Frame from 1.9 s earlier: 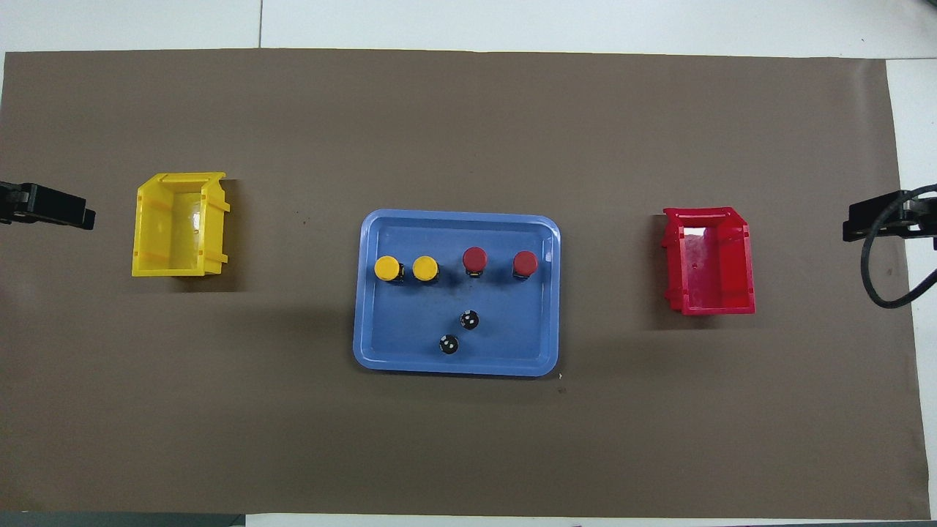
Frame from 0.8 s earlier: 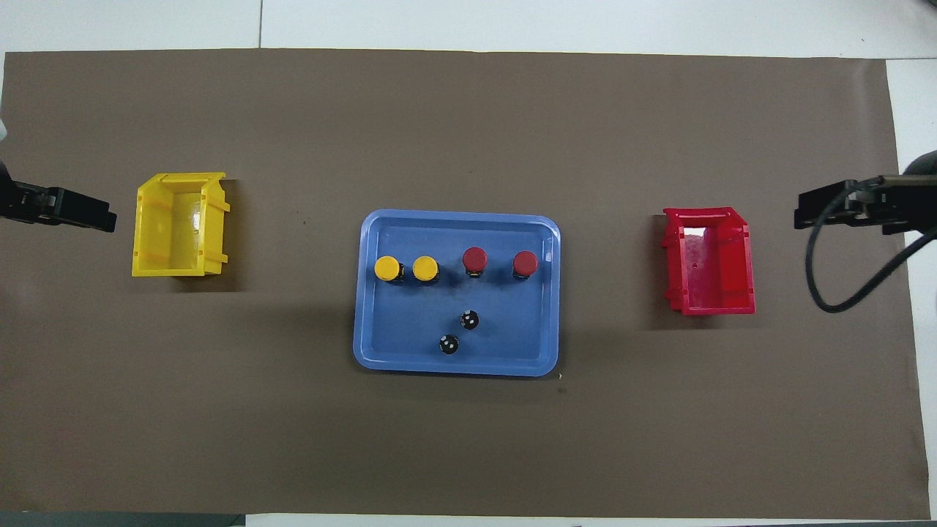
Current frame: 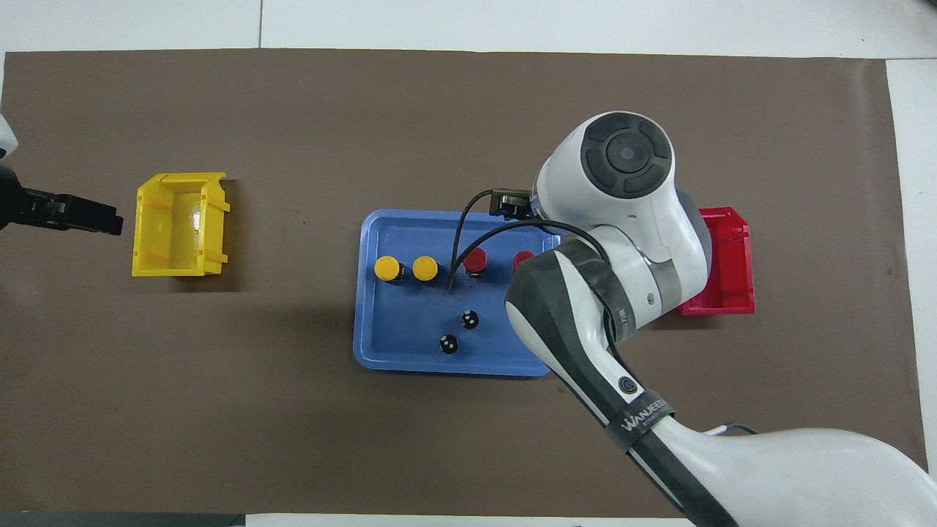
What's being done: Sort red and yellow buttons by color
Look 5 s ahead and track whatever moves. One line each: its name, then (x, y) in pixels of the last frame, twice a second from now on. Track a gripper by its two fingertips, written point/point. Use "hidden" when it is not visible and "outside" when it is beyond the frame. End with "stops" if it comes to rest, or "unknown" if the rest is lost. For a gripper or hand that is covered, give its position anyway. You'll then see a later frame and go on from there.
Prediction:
red button: (524, 263) (524, 263) hidden hidden (764, 230) hidden hidden hidden hidden hidden (712, 284)
yellow button: (388, 268) (388, 268) (388, 268) (388, 268) (388, 268) (388, 268) (388, 268) hidden (242, 234) (197, 224) (168, 228)
robot's left gripper: (112, 223)/(37, 217) (110, 219)/(36, 213) (196, 214)/(125, 212) (297, 213)/(233, 216) (380, 235)/(324, 239) (401, 257)/(348, 261) (400, 261)/(361, 264) (401, 265)/(378, 267) (324, 242)/(298, 242) (171, 206)/(145, 205) (170, 222)/(146, 221)
robot's right gripper: (570, 221)/(512, 213) (559, 250)/(507, 245) (551, 260)/(507, 257) (551, 251)/(527, 250) (782, 222)/(752, 221) (760, 249)/(734, 250) (739, 265)/(714, 267) (727, 277)/(703, 279) (731, 275)/(701, 278) (754, 232)/(711, 237) (574, 207)/(524, 206)

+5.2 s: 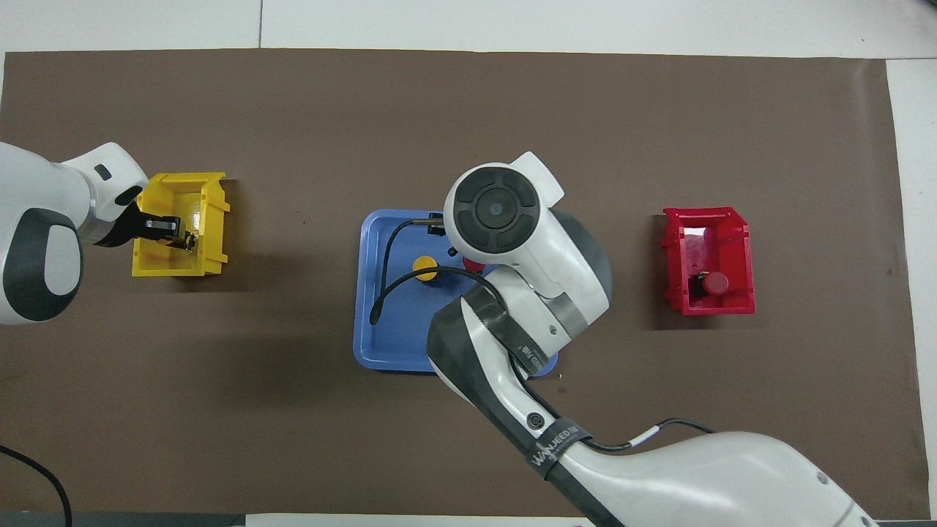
red button: (474, 261) hidden hidden hidden hidden (707, 211) hidden hidden hidden hidden hidden
yellow button: (425, 269) (425, 269) (425, 269) (425, 269) (425, 269) (425, 269) hidden hidden (286, 206) (162, 169) (161, 175)
robot's left gripper: (177, 232)/(153, 231) (187, 245)/(164, 243) (190, 237)/(149, 234) (195, 202)/(133, 196) (353, 220)/(291, 227) (433, 263)/(378, 271) (445, 259)/(397, 267) (434, 258)/(414, 262) (289, 194)/(264, 197) (173, 160)/(148, 161) (173, 169)/(150, 168)
robot's right gripper: (508, 231)/(462, 227) (492, 240)/(449, 237) (497, 251)/(457, 248) (495, 256)/(462, 254) (519, 231)/(497, 229) (711, 199)/(686, 201) (739, 214)/(716, 217) (733, 226)/(710, 228) (726, 236)/(704, 238) (719, 239)/(695, 241) (737, 228)/(695, 233)

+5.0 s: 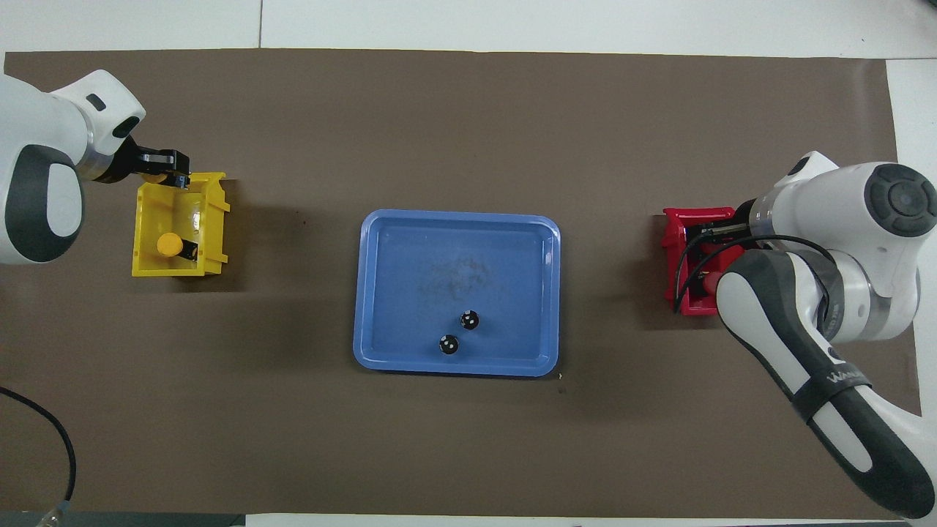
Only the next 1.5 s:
yellow button: (161, 176) (169, 196) stops
robot's left gripper: (174, 170)/(151, 169) (179, 189)/(157, 189) (190, 196)/(154, 196) (182, 181)/(140, 181)
robot's right gripper: (738, 227)/(696, 231) (802, 207)/(737, 214) (911, 225)/(830, 228) (918, 229)/(838, 231)

